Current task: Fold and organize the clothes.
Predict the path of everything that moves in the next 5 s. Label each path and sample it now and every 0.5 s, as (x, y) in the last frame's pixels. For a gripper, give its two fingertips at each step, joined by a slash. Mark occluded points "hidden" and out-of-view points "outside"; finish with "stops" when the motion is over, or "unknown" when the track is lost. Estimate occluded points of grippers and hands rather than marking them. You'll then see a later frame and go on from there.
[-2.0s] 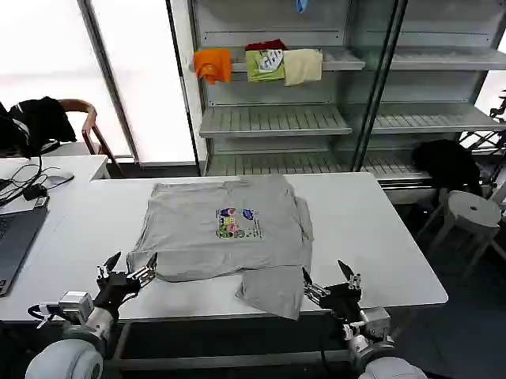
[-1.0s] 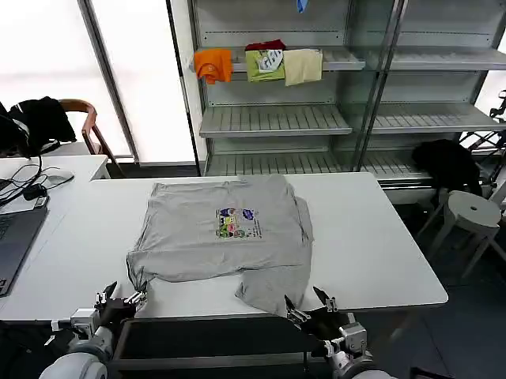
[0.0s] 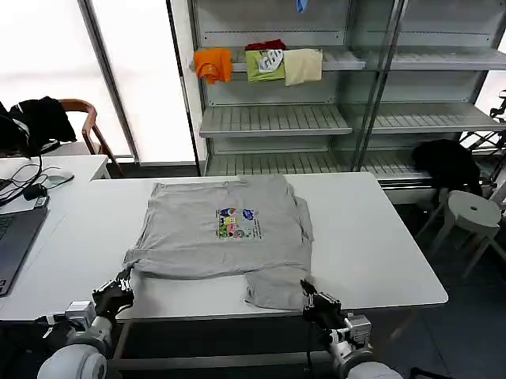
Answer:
gray printed T-shirt: (229, 235) (231, 232) (233, 231) (233, 231) (233, 231) (231, 223) (226, 216) stops
robot's left gripper: (128, 263)/(128, 263) (136, 239)/(136, 239) (138, 227)/(138, 227) (142, 229)/(142, 229) (143, 228)/(143, 228) (141, 219)/(141, 219) (140, 214)/(140, 214) (130, 219)/(153, 213) (122, 219)/(147, 214) (128, 232)/(154, 229) (140, 236)/(141, 236)
robot's right gripper: (306, 269)/(306, 269) (305, 230)/(305, 230) (288, 255)/(314, 250) (299, 271)/(299, 271) (299, 263)/(299, 263) (299, 227)/(299, 227) (291, 206)/(291, 206) (279, 205)/(302, 201) (286, 204)/(309, 200) (304, 230)/(310, 229) (303, 235)/(303, 235)

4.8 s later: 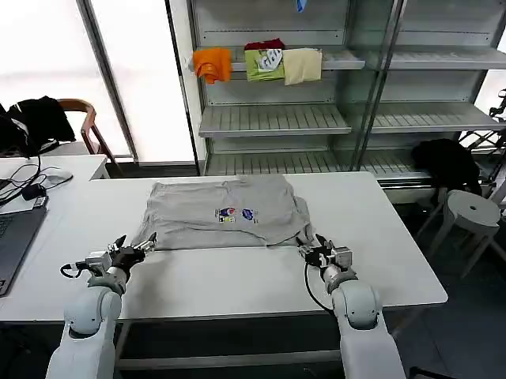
gray printed T-shirt: (225, 215) (226, 215) (227, 217) (227, 229) (222, 249) (220, 252) stops
robot's left gripper: (134, 233)/(149, 232) (141, 239)/(141, 239) (142, 242)/(142, 242) (132, 251)/(132, 251) (102, 280)/(132, 277) (92, 284)/(123, 279) (99, 243)/(129, 240) (126, 204)/(150, 202) (133, 205)/(156, 204) (138, 211)/(147, 211) (142, 215)/(142, 215)
robot's right gripper: (305, 235)/(305, 235) (302, 234)/(302, 234) (304, 237)/(304, 237) (311, 250)/(311, 250) (296, 280)/(323, 272) (298, 278)/(326, 271) (287, 231)/(314, 224) (275, 196)/(296, 191) (267, 200)/(286, 195) (270, 198)/(276, 196) (273, 194)/(273, 194)

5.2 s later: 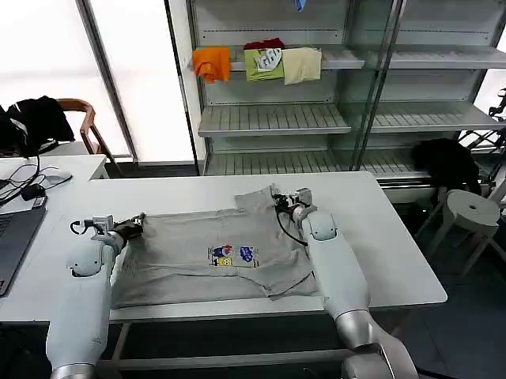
gray printed T-shirt: (220, 253) (220, 253) (220, 253) (220, 253) (219, 252) (218, 255) (216, 258) (215, 262) (214, 266) stops
robot's left gripper: (143, 216)/(143, 216) (142, 218)/(142, 218) (144, 218)/(144, 218) (145, 214)/(145, 214) (140, 206)/(140, 206) (131, 202)/(131, 202) (128, 213)/(128, 213) (126, 223)/(126, 223) (124, 230)/(124, 230) (129, 235)/(129, 235) (116, 241)/(137, 241)
robot's right gripper: (264, 196)/(282, 189) (269, 194)/(288, 187) (278, 197)/(278, 197) (277, 197)/(277, 197) (276, 191)/(276, 191) (267, 192)/(267, 192) (268, 198)/(268, 198) (281, 213)/(281, 213) (285, 227)/(285, 227) (289, 240)/(289, 240) (286, 252)/(310, 242)

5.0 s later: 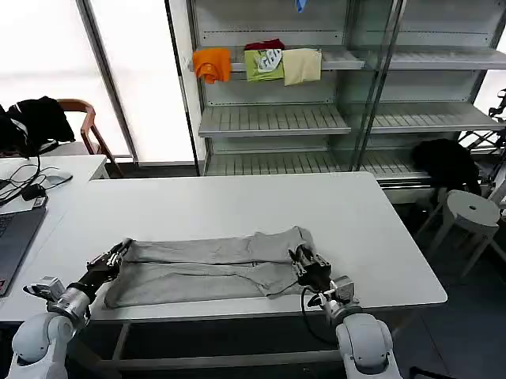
gray printed T-shirt: (215, 268) (216, 268) (216, 268) (210, 268) (194, 266) (179, 264) (153, 260) (134, 256) (163, 260) (165, 262) (168, 261)
robot's left gripper: (116, 241)/(137, 241) (104, 248)/(129, 248) (114, 256)/(131, 255) (121, 259)/(134, 258) (131, 262)/(131, 262) (114, 248)/(114, 248) (39, 219)/(39, 219) (87, 213)/(88, 214) (173, 233)/(174, 233) (200, 239)/(200, 239) (197, 236)/(223, 240)
robot's right gripper: (286, 252)/(310, 242) (314, 231)/(341, 224) (322, 206)/(351, 202) (325, 200)/(355, 197) (328, 199)/(358, 197) (331, 199)/(361, 197) (330, 203)/(360, 201) (331, 208)/(361, 204) (332, 208)/(362, 204) (330, 209)/(359, 205) (328, 211)/(357, 207)

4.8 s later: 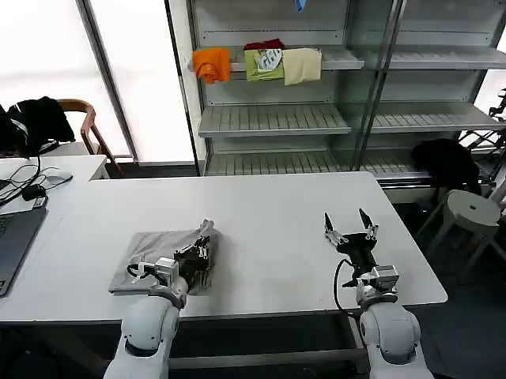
gray printed T-shirt: (167, 261) (169, 261) (170, 261) (170, 261) (172, 261) (173, 261) (168, 260) (84, 246) (89, 246) (110, 246) (167, 239)
robot's left gripper: (206, 236)/(206, 236) (201, 235)/(227, 238) (127, 225)/(155, 226) (107, 243)/(134, 242) (121, 252)/(137, 251) (138, 253)/(138, 253) (135, 248)/(135, 248) (55, 222)/(55, 222) (17, 186)/(18, 186) (143, 228)/(145, 229) (198, 208)/(223, 216)
robot's right gripper: (328, 210)/(357, 206) (327, 212)/(356, 208) (322, 214)/(350, 209) (321, 217)/(349, 213) (320, 219)/(347, 215) (323, 217)/(351, 213) (324, 216)/(352, 212) (323, 218)/(351, 214) (328, 221)/(356, 218) (340, 225)/(369, 222) (331, 222)/(359, 218)

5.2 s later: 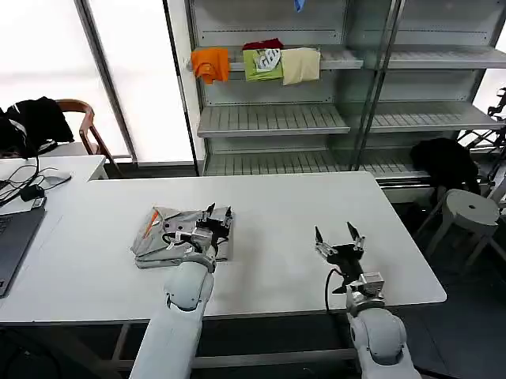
robot's left gripper: (209, 203)/(235, 209) (184, 186)/(212, 188) (128, 205)/(156, 202) (98, 216)/(127, 210) (90, 226)/(118, 219) (96, 230)/(124, 222) (92, 234)/(120, 226) (95, 234)/(123, 227) (93, 239)/(121, 230) (94, 240)/(122, 232) (100, 240)/(127, 231)
robot's right gripper: (318, 224)/(346, 219) (255, 221)/(279, 219) (225, 231)/(230, 231) (227, 237)/(227, 237) (234, 231)/(234, 231) (230, 226)/(253, 225) (235, 233)/(235, 233) (234, 239)/(234, 239) (216, 228)/(239, 222) (227, 236)/(232, 234) (228, 240)/(228, 240)

